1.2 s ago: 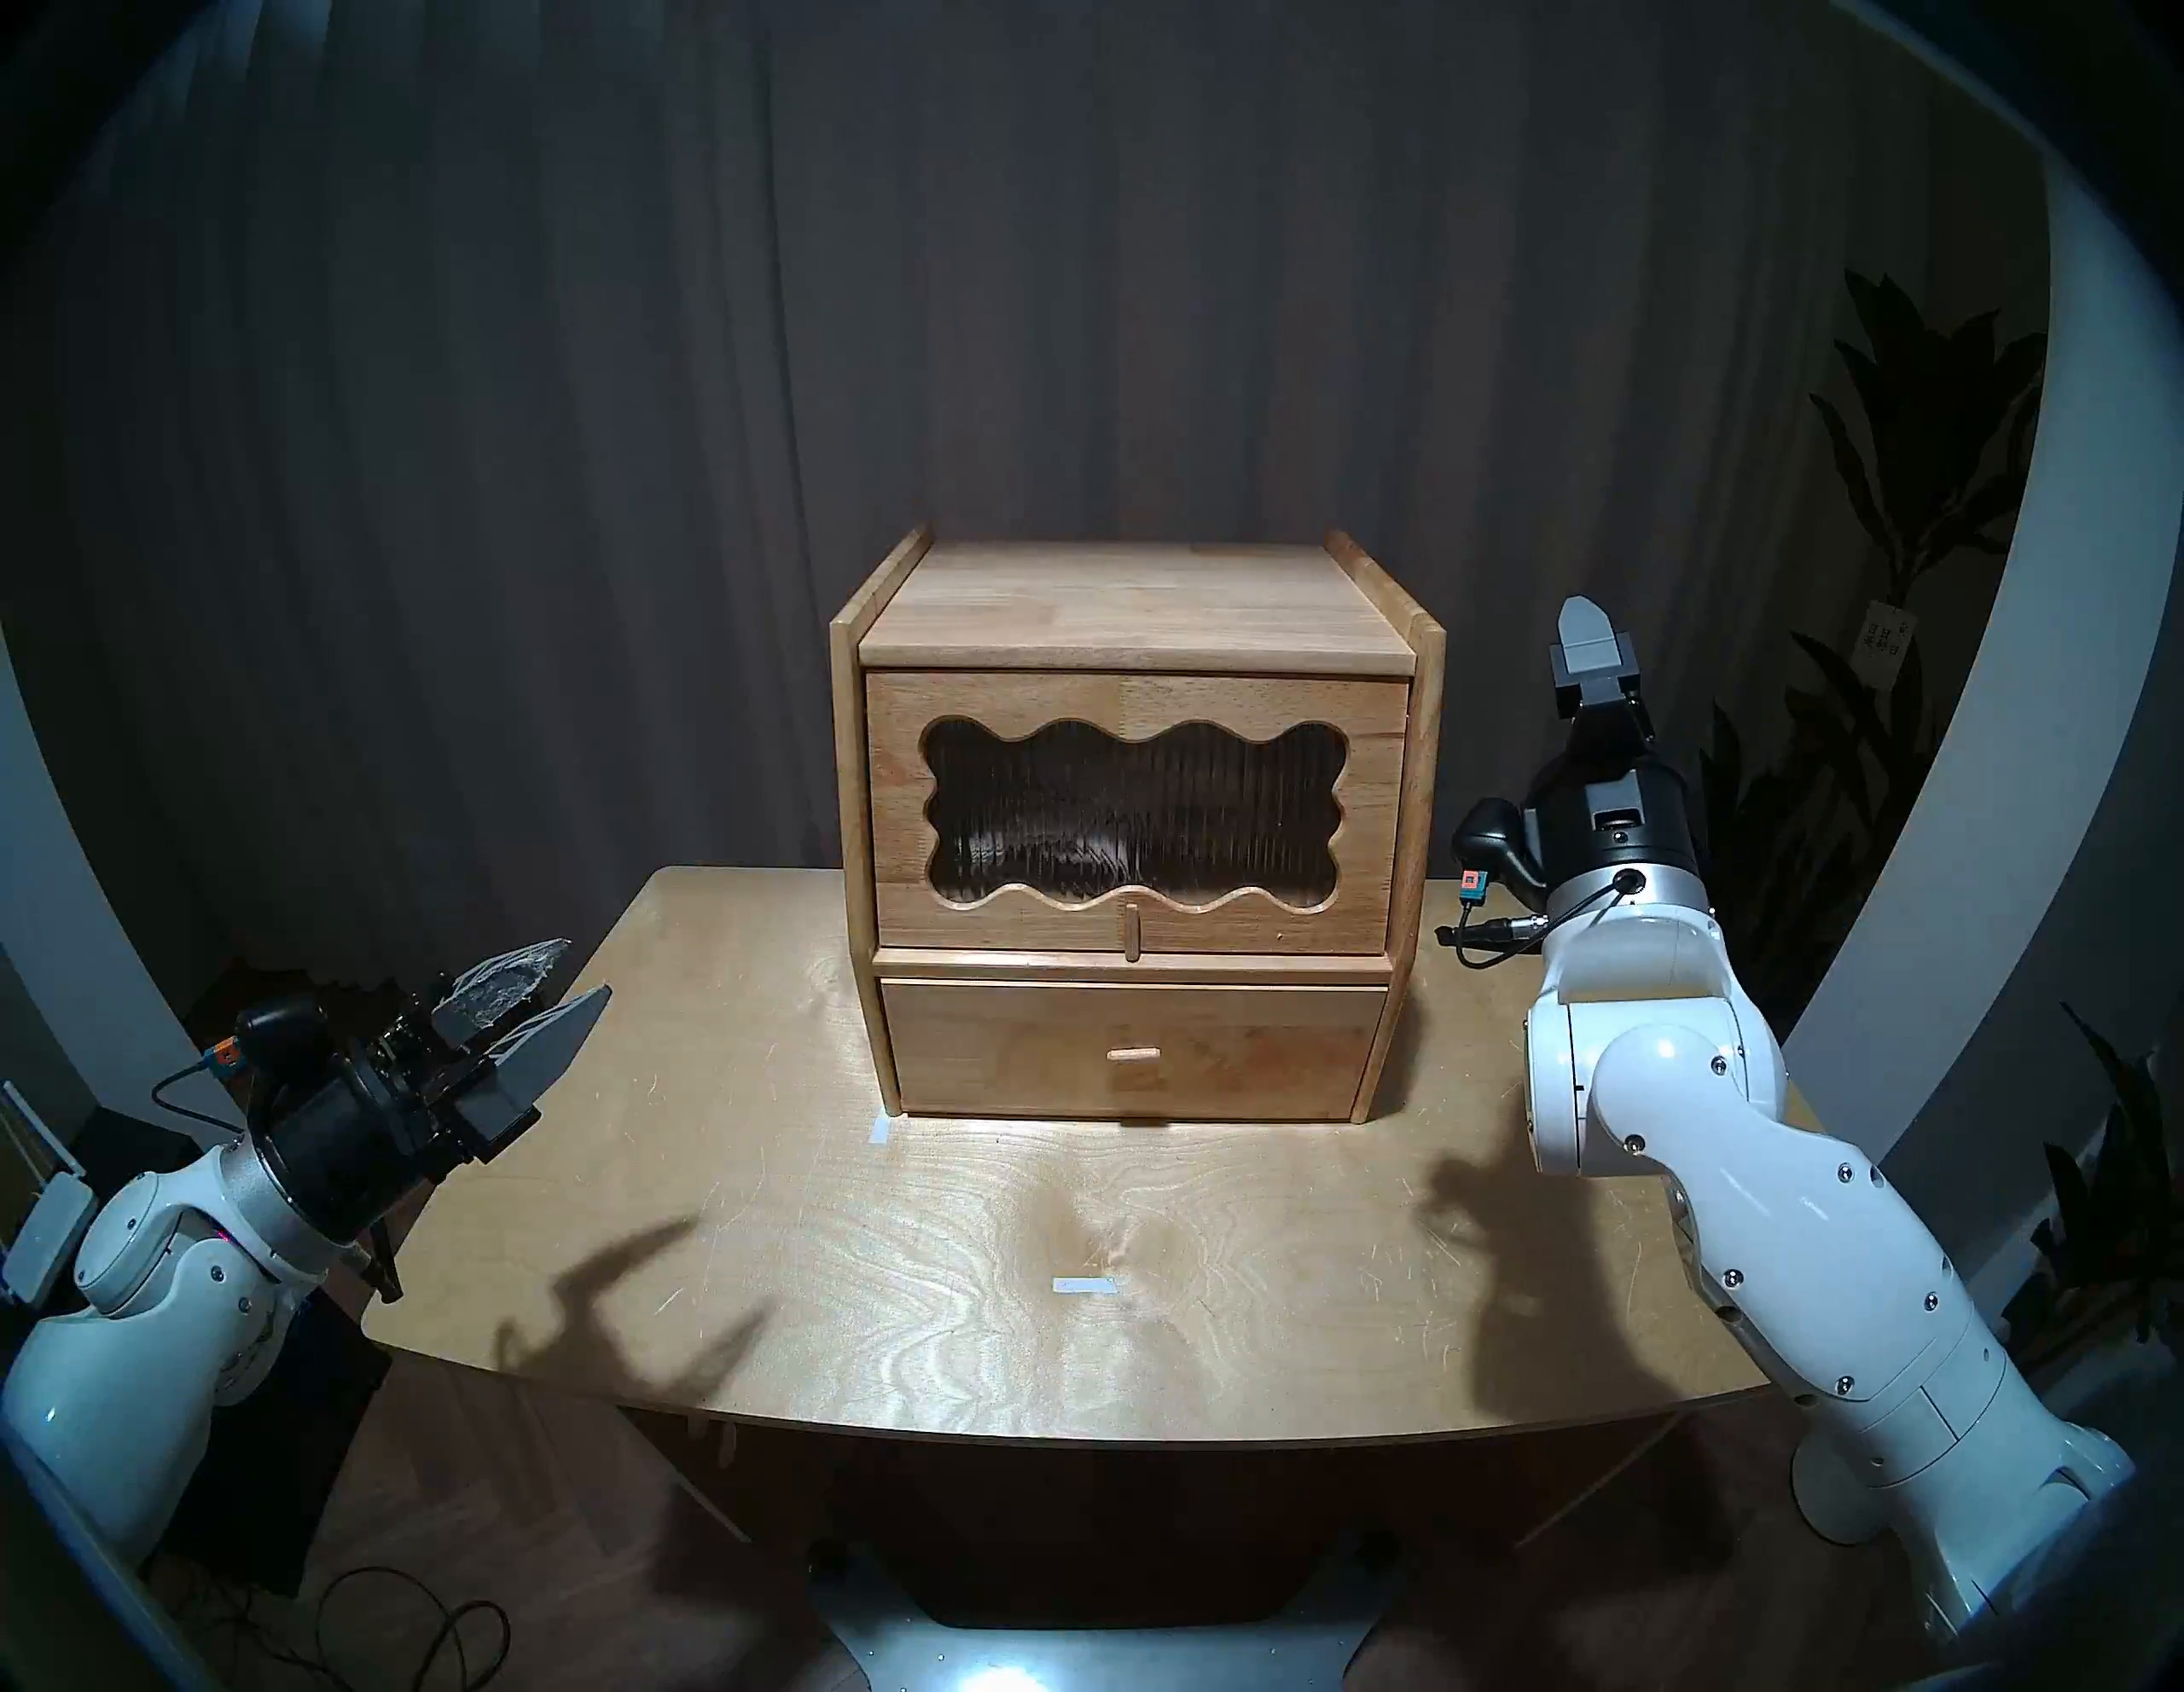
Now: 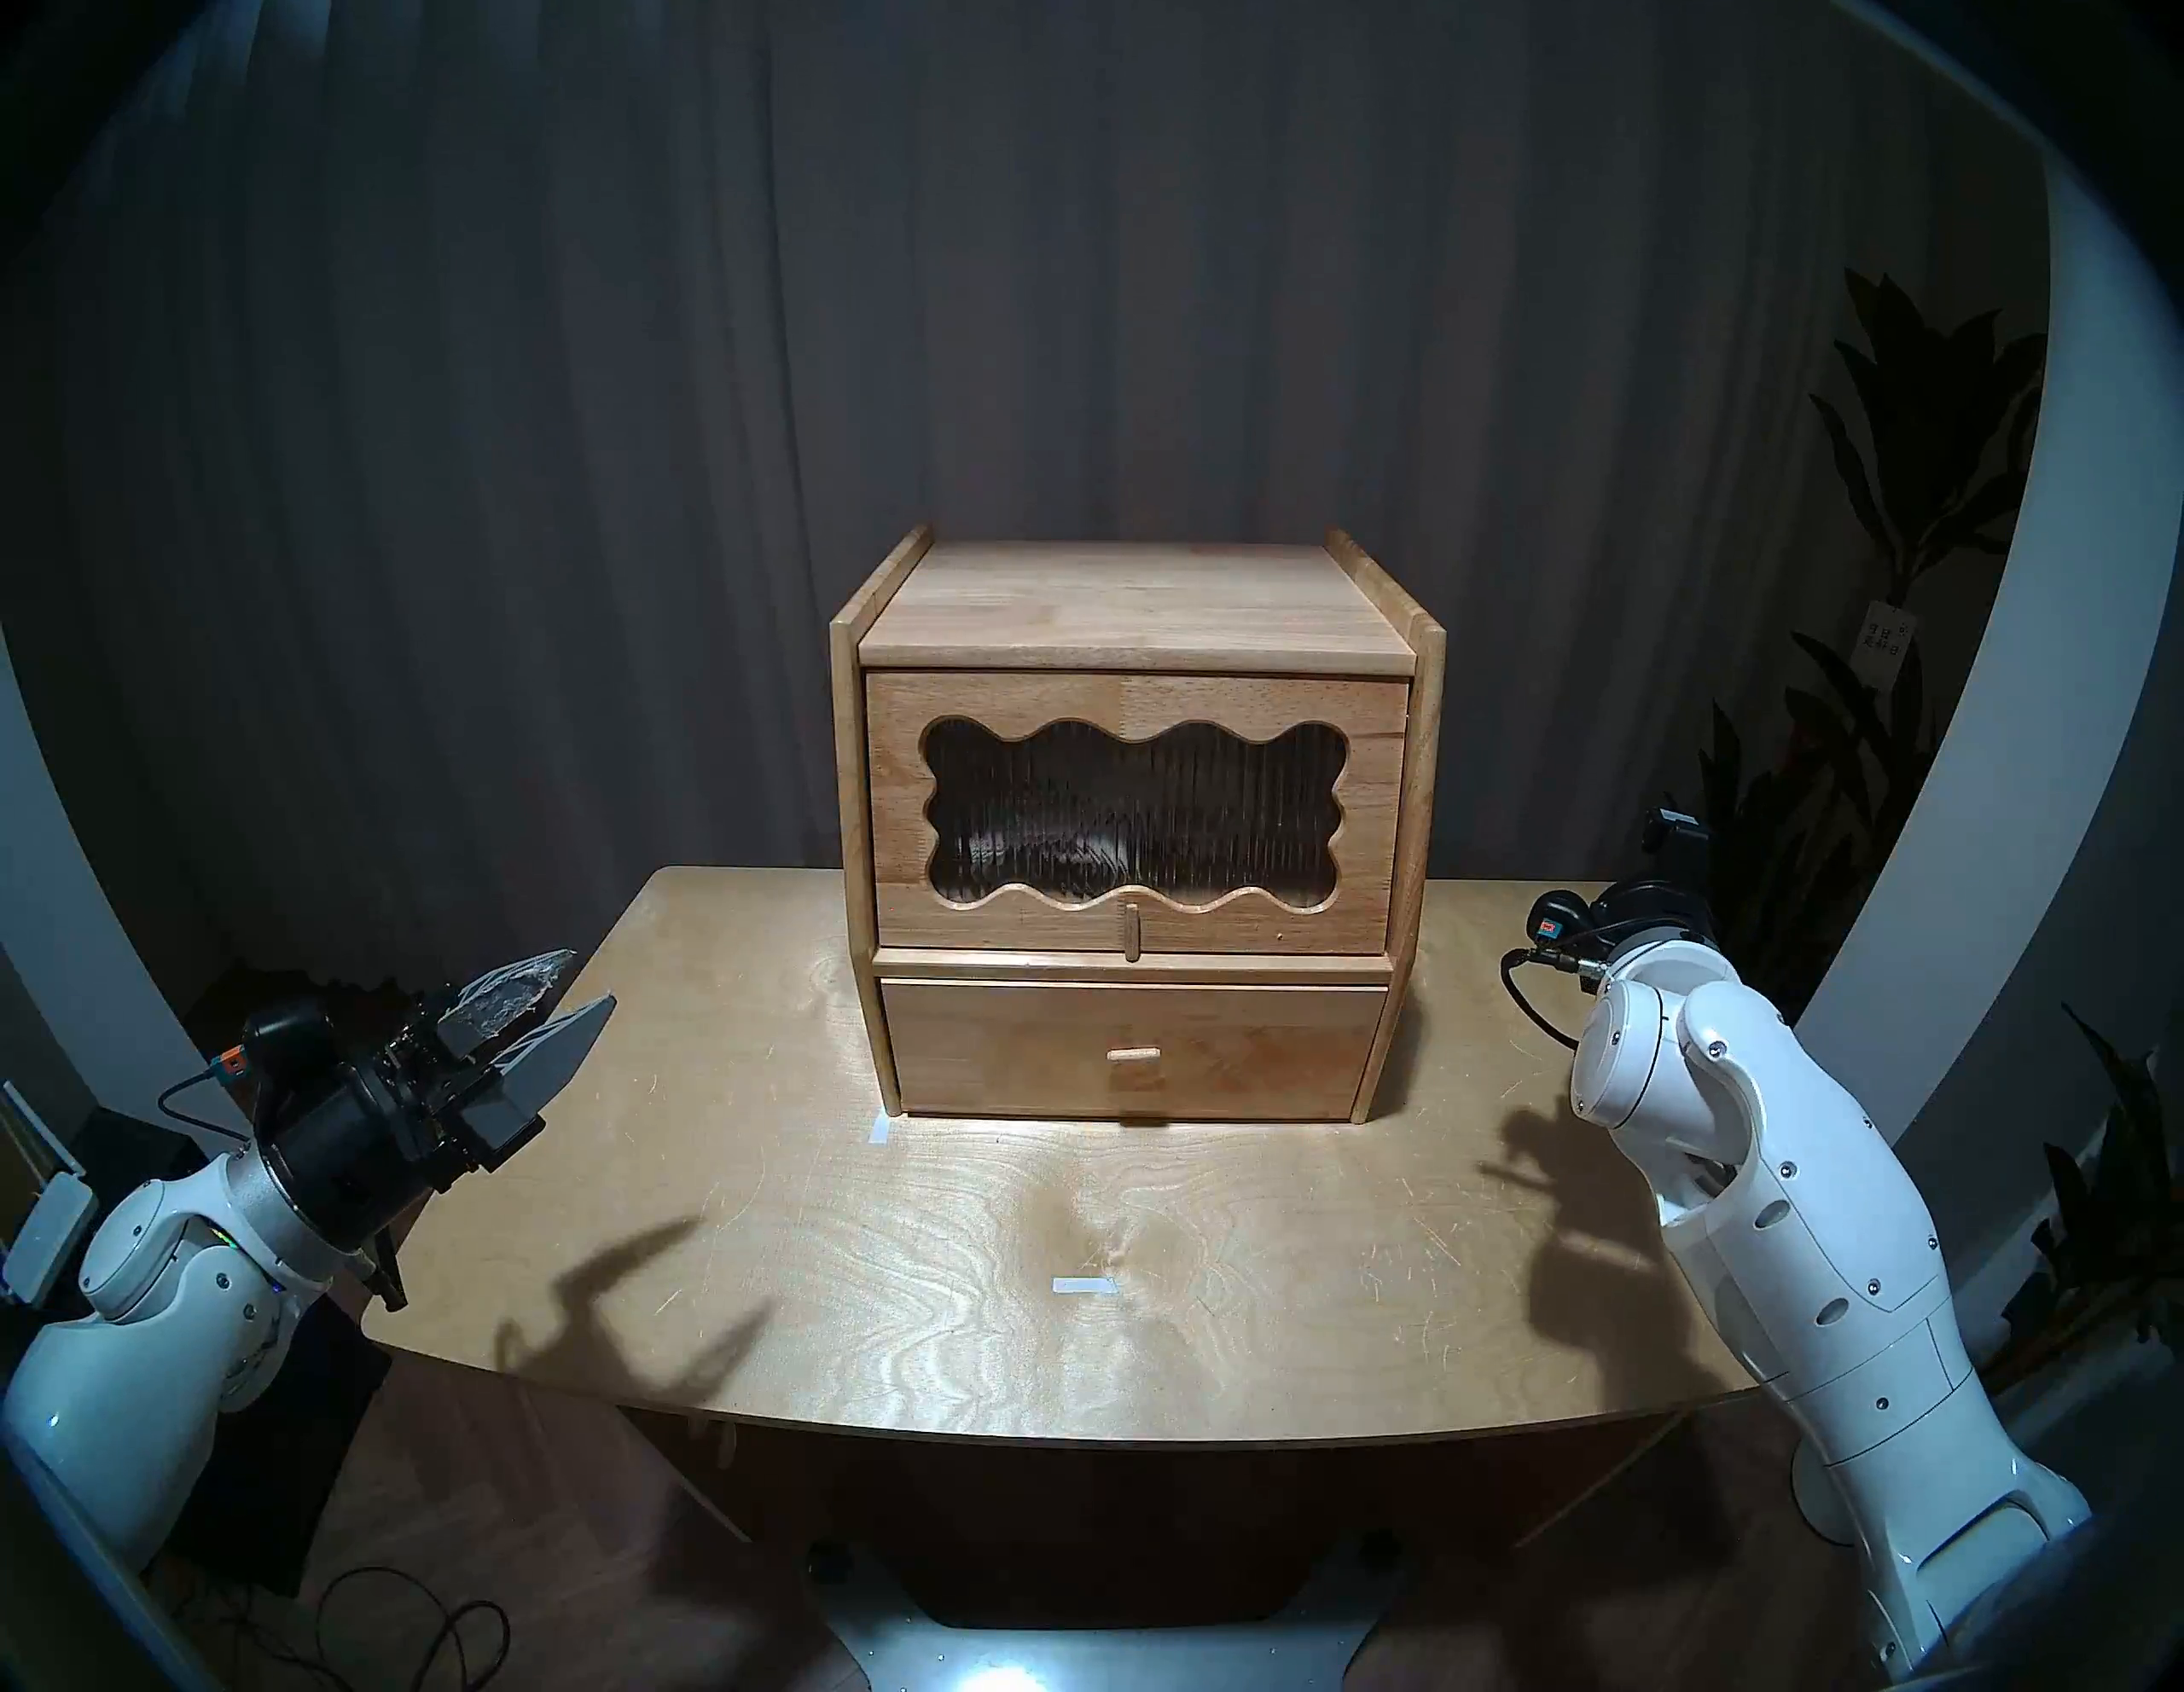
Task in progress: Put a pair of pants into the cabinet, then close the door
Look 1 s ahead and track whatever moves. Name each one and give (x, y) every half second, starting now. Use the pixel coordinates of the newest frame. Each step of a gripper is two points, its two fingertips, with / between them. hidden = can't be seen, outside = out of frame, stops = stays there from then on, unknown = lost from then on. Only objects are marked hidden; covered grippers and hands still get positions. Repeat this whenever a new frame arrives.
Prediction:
robot's right gripper: (1647, 834)/(1606, 921) (1678, 831)/(1627, 915) (1855, 825)/(1809, 911)

